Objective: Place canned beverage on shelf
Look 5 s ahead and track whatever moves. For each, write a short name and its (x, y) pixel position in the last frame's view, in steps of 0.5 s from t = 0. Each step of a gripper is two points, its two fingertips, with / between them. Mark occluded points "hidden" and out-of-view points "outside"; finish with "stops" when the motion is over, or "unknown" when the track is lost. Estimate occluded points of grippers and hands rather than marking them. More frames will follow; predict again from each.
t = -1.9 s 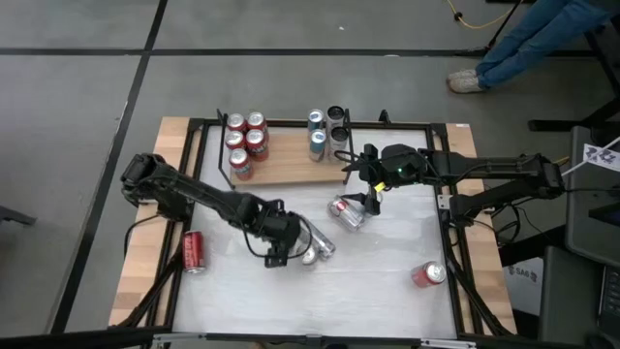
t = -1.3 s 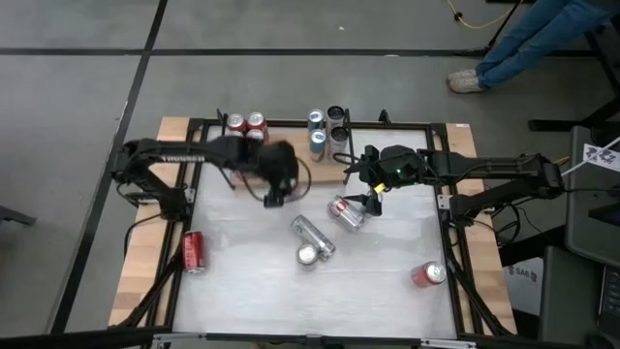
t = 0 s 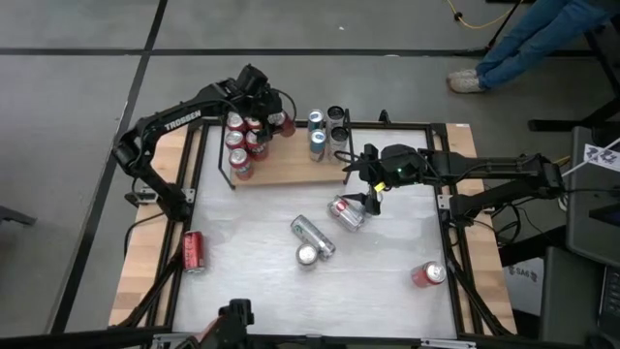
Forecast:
robot's left gripper: (282, 112)/(283, 128) (288, 112)/(289, 128) (284, 116)/(285, 131) (281, 116)/(282, 131) (281, 116)/(282, 132) (281, 116)/(282, 132) (281, 115)/(283, 133) (287, 103)/(289, 123) (269, 134)/(273, 152) (228, 179)/(243, 196) (200, 214)/(222, 223)

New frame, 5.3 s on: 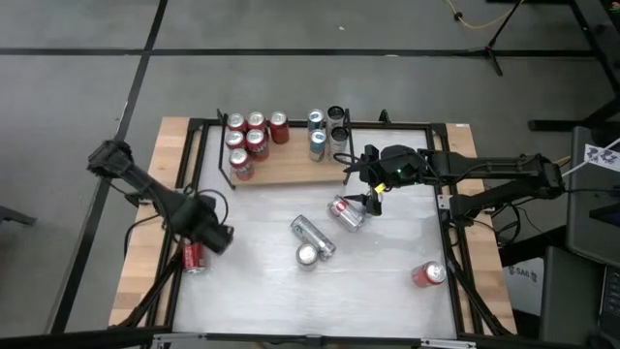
red soda can: (194, 251) hidden hidden hidden (224, 244) (252, 229) (271, 206) (282, 198) (292, 194) (297, 191) (298, 191)
robot's left gripper: (192, 230)/(216, 237) (183, 248)/(208, 252) (180, 251)/(205, 256) (192, 254)/(214, 259) (214, 256)/(233, 261) (254, 232)/(265, 241) (271, 202)/(285, 214) (280, 192)/(295, 207) (290, 188)/(304, 204) (298, 181)/(311, 198) (298, 181)/(311, 198)
robot's right gripper: (343, 197)/(344, 173) (343, 197)/(344, 173) (343, 199)/(344, 175) (344, 204)/(343, 180) (343, 203)/(342, 180) (332, 206)/(330, 184) (308, 199)/(309, 181) (301, 200)/(303, 180) (298, 198)/(301, 177) stops

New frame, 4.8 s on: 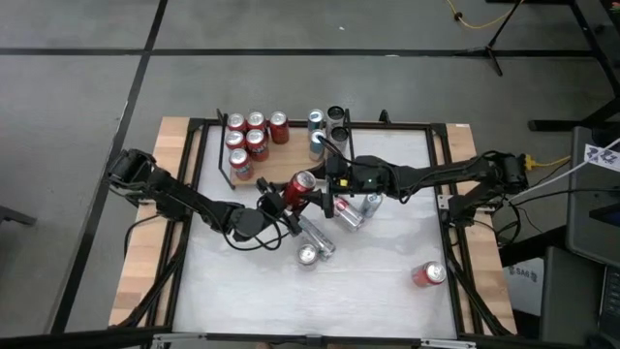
red soda can: (298, 189) (298, 194) (321, 189) (337, 228) (354, 267) (344, 291) (334, 302) stops
robot's left gripper: (298, 181)/(311, 198) (299, 184)/(313, 204) (302, 191)/(314, 212) (308, 199)/(317, 222) (310, 203)/(318, 225) (321, 217)/(324, 242) (316, 234)/(318, 263) (313, 236)/(316, 264) (313, 236)/(316, 264) (313, 236)/(316, 264) (320, 230)/(322, 257)
robot's right gripper: (296, 196)/(298, 179) (296, 198)/(298, 180) (320, 196)/(320, 176) (358, 228)/(347, 208) (364, 279)/(349, 258) (348, 307)/(333, 288) (337, 313)/(322, 295) (335, 312)/(321, 294) (334, 313)/(320, 295) (337, 314)/(320, 293) (343, 312)/(325, 289)

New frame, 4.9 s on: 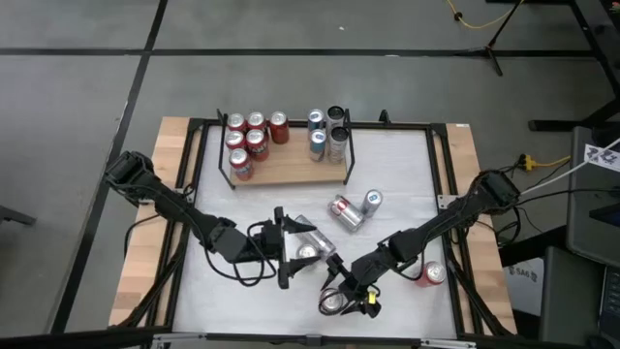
red soda can: (331, 301) (331, 301) (331, 301) (331, 301) (331, 301) (331, 301) (331, 301) (330, 301) (330, 301) (330, 301) (336, 288)
robot's left gripper: (317, 228)/(320, 256) (328, 235)/(326, 262) (348, 280)/(340, 308) (345, 289)/(338, 316) (346, 295)/(333, 320) (345, 291)/(333, 315) (343, 291)/(331, 314) (338, 291)/(326, 313) stops
robot's right gripper: (340, 314)/(322, 291) (351, 293)/(338, 267) (356, 276)/(347, 247) stops

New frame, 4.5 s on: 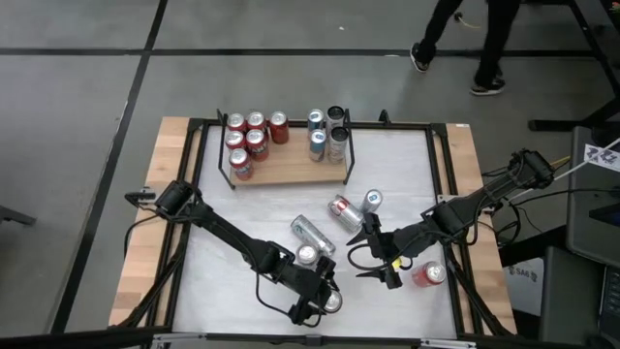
red soda can: (330, 301) (336, 288) (341, 276) (346, 264) (324, 199) (309, 178) (304, 158) (298, 153) (292, 149) (285, 149) (281, 148)
robot's left gripper: (339, 292)/(326, 314) (337, 293)/(327, 312) (342, 289)/(334, 309) (349, 249)/(345, 271) (324, 185)/(325, 206) (311, 166)/(315, 183) (303, 151)/(309, 166) (294, 142)/(300, 157) (288, 140)/(295, 155) (283, 138)/(291, 154) (279, 139)/(287, 155)
robot's right gripper: (355, 275)/(347, 246) (355, 275)/(347, 246) (358, 274)/(349, 244) (378, 249)/(371, 217) (384, 243)/(377, 211) (383, 242)/(376, 210) (382, 238)/(376, 205) (360, 204)/(358, 175) (344, 190)/(343, 163) (339, 185)/(339, 159) (339, 185)/(339, 159)

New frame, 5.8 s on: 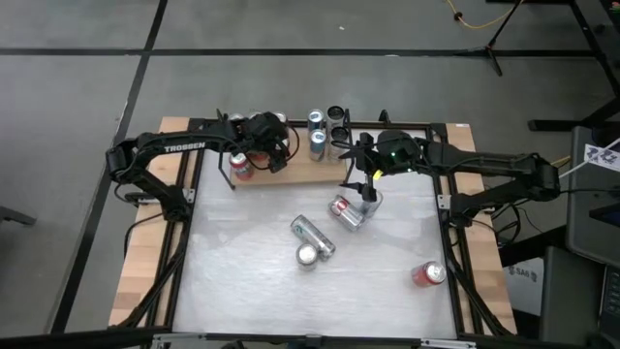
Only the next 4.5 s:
robot's left gripper: (276, 136)/(285, 152) (277, 136)/(285, 152) (277, 133)/(287, 153) (287, 125)/(298, 145) (282, 152)/(293, 171) (279, 150)/(291, 167) (282, 155)/(294, 173) (298, 181)/(305, 202) (312, 200)/(316, 224) (309, 204)/(315, 228)
robot's right gripper: (339, 185)/(339, 159) (339, 185)/(339, 159) (339, 185)/(339, 159) (339, 185)/(339, 159) (339, 185)/(339, 159) (339, 185)/(339, 159) (339, 185)/(339, 159) (355, 196)/(352, 171) (390, 258)/(380, 232) (434, 287)/(423, 259)

